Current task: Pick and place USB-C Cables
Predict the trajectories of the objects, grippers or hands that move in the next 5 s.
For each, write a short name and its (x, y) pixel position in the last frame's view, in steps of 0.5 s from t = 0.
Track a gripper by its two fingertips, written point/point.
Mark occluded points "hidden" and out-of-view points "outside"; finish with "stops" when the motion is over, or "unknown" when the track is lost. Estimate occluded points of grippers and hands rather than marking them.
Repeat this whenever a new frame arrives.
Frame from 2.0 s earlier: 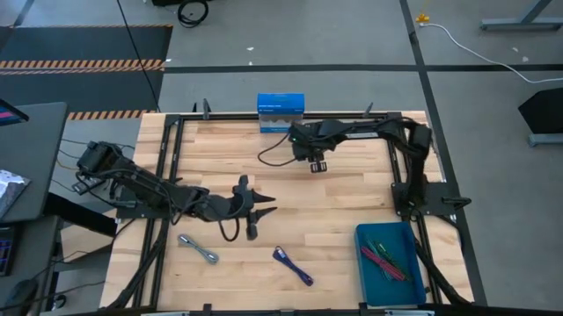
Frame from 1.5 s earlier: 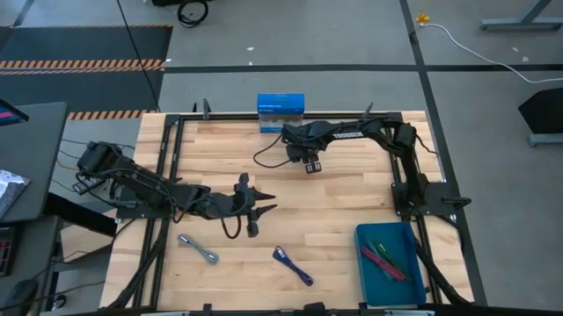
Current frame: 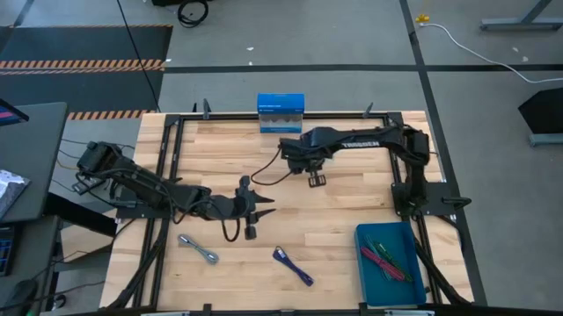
white bundled cable: (318, 156) hidden hidden hidden hidden (376, 256) (376, 256) hidden hidden (376, 256) (376, 256)
robot's left gripper: (274, 202)/(275, 210) (272, 198)/(273, 206) (271, 198)/(272, 206) (272, 204)/(273, 212) (273, 214)/(273, 222) (272, 215)/(273, 224) (269, 220)/(270, 229) (250, 235)/(250, 241) (223, 231)/(224, 238) (206, 242)/(208, 248) (199, 251)/(199, 258)
robot's right gripper: (309, 166)/(309, 165) (330, 196)/(329, 195) (361, 236)/(360, 235) (368, 262)/(368, 261) (365, 261)/(365, 258) (366, 262)/(366, 256) (377, 263)/(379, 253) (353, 271)/(353, 260) (324, 260)/(323, 248) (318, 253)/(317, 242) (317, 252)/(316, 241)

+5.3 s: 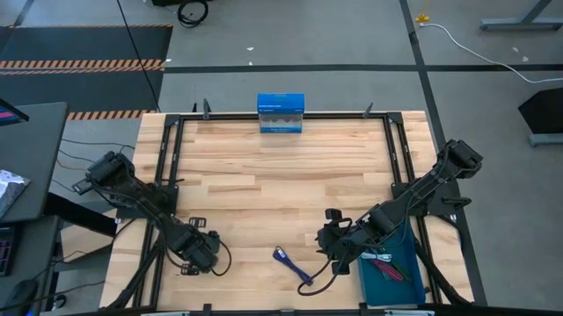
grey bundled cable: hidden hidden hidden (258, 233) (287, 224) (298, 221) (297, 226) (296, 232) stops
robot's left gripper: (199, 247)/(198, 254) (198, 246)/(198, 252) (218, 242)/(218, 244) (257, 234)/(257, 236) (291, 223)/(292, 225) (303, 215)/(303, 216) (302, 221)/(302, 223) (300, 230)/(300, 232) stops
robot's right gripper: (318, 252)/(316, 241) (317, 252)/(316, 241) (318, 250)/(316, 239) (325, 234)/(326, 222) (343, 219)/(345, 207) (337, 220)/(340, 210) (323, 224)/(325, 214) (307, 239)/(307, 228) (300, 235)/(300, 225) (302, 246)/(300, 235) (301, 241)/(300, 226)

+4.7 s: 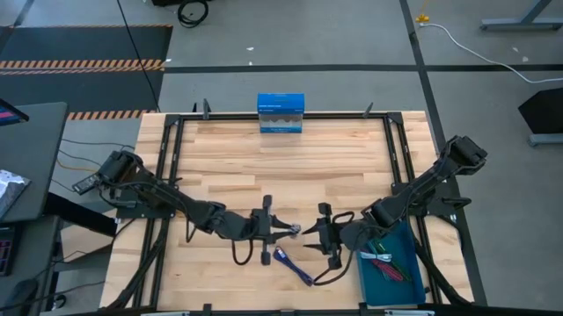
grey bundled cable: (295, 231) (294, 229) (296, 228) (296, 229) (296, 230) (309, 228) (330, 225) (352, 222) (376, 232) (384, 238) (385, 241)
robot's right gripper: (304, 246)/(303, 235) (300, 243)/(299, 226) (294, 237)/(294, 220) (295, 232)/(295, 220) (297, 226)/(297, 225) (303, 222)/(303, 220) (327, 221)/(327, 220) (360, 231)/(360, 230) (390, 244)/(390, 243) (397, 248)/(399, 246) (394, 255)/(398, 248)

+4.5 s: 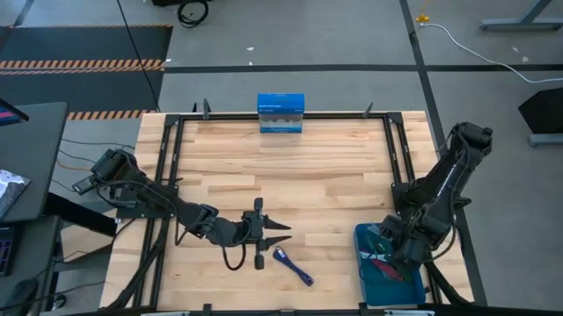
dark blue bundled cable: (293, 266) (293, 266) (293, 266) (293, 266) (293, 266) (293, 266) (293, 263) (296, 256) (305, 246) (335, 242) (371, 246)
robot's left gripper: (290, 229)/(291, 236) (290, 228)/(291, 236) (290, 221)/(292, 228) (289, 216)/(291, 222) (286, 218)/(288, 225) (276, 231)/(277, 238) stops
robot's right gripper: (397, 248)/(399, 246) (394, 255)/(398, 248) (372, 270)/(373, 259) (336, 276)/(334, 264) (317, 281)/(315, 269) (308, 285)/(306, 273) (306, 279)/(305, 267) (311, 262)/(311, 254) (322, 248)/(322, 246) (347, 238)/(347, 238) (397, 251)/(398, 250)

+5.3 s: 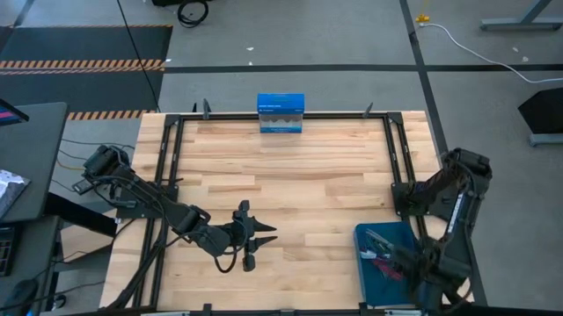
robot's right gripper: (412, 270)/(412, 269) (409, 286)/(410, 282) (400, 281)/(403, 270) (384, 274)/(388, 260) (372, 280)/(376, 266) (365, 275)/(370, 262) (358, 262)/(366, 252) (359, 266)/(367, 257) (358, 270)/(366, 260) (359, 275)/(366, 265) (353, 273)/(361, 263)

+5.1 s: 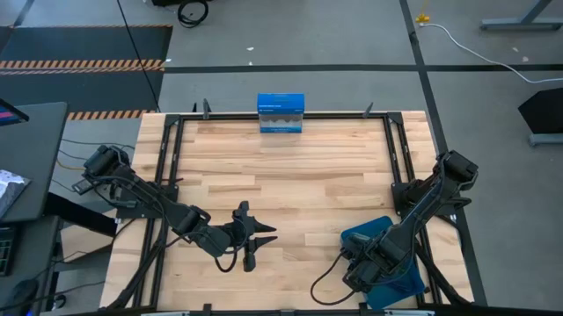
white bundled cable: hidden hidden hidden hidden hidden (332, 219) (318, 217) (304, 214) (293, 213) (285, 214) (281, 213)
grey bundled cable: hidden hidden hidden hidden hidden (324, 208) (310, 206) (296, 205) (285, 203) (279, 204) (274, 204)
dark blue bundled cable: hidden hidden hidden hidden hidden hidden hidden hidden (306, 211) (298, 211) (294, 210)
teal plastic bin: (383, 262) (382, 262) (381, 259) (379, 255) (368, 242) (340, 213) (326, 212) (312, 211) (300, 209) (292, 211) (288, 210)
red bundled cable: hidden (379, 262) (378, 259) (375, 255) hidden (346, 215) (333, 213) (319, 211) (309, 208) (302, 209) (297, 208)
green bundled cable: hidden hidden hidden hidden hidden (338, 209) (324, 207) (310, 205) (298, 204) (292, 205) (288, 204)
robot's left gripper: (276, 230)/(277, 237) (276, 229)/(277, 237) (276, 229)/(277, 237) (276, 229)/(277, 237) (276, 229)/(277, 236) (276, 229)/(278, 236) (277, 225)/(279, 232) (278, 215)/(280, 222) (281, 216)/(283, 223) stops
robot's right gripper: (354, 273)/(361, 263) (353, 272)/(360, 262) (354, 266)/(358, 259) (354, 264)/(355, 261) (350, 259)/(350, 258) (335, 241)/(335, 241) (312, 238)/(312, 238) (310, 236)/(310, 236) (295, 236)/(295, 236) (291, 238)/(291, 238) (286, 237)/(286, 236)

